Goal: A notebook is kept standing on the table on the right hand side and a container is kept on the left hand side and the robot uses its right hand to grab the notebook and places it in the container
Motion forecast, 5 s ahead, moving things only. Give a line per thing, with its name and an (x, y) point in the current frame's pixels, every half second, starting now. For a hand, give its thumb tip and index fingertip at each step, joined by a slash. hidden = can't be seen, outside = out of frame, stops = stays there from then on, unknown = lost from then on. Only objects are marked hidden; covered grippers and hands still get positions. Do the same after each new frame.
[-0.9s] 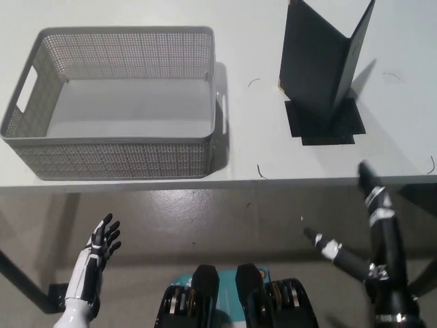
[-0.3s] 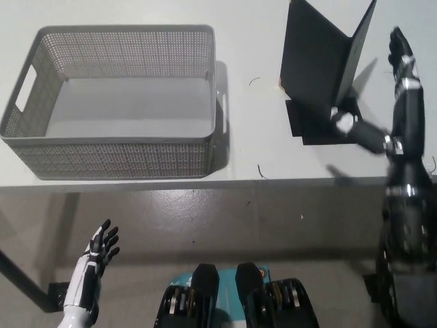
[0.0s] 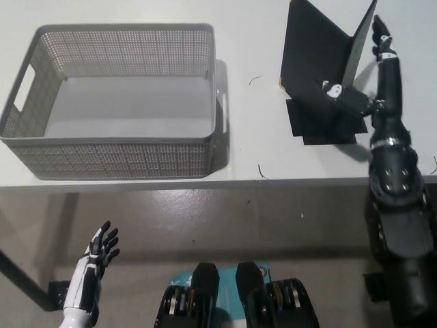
black notebook: (325, 59) (320, 58) (318, 43) (305, 11) (238, 0) (141, 50) (95, 98) (90, 120) (101, 114) (99, 116) (102, 115)
left robot hand: (97, 237)/(109, 221) (96, 242)/(109, 225) (98, 244)/(110, 228) (100, 247)/(111, 231) (104, 248)/(115, 232) (112, 249)/(123, 233) (120, 250)/(130, 233) (122, 250)/(131, 234) (121, 250)/(132, 234) (121, 245)/(131, 229) (122, 238)/(132, 223)
right robot hand: (315, 81)/(376, 16) (302, 74)/(348, 36) (324, 25)/(345, 20) outside outside (94, 3)/(133, 0) (87, 13)/(142, 0) outside (278, 53)/(350, 33) (332, 246)/(388, 175) (301, 280)/(339, 218)

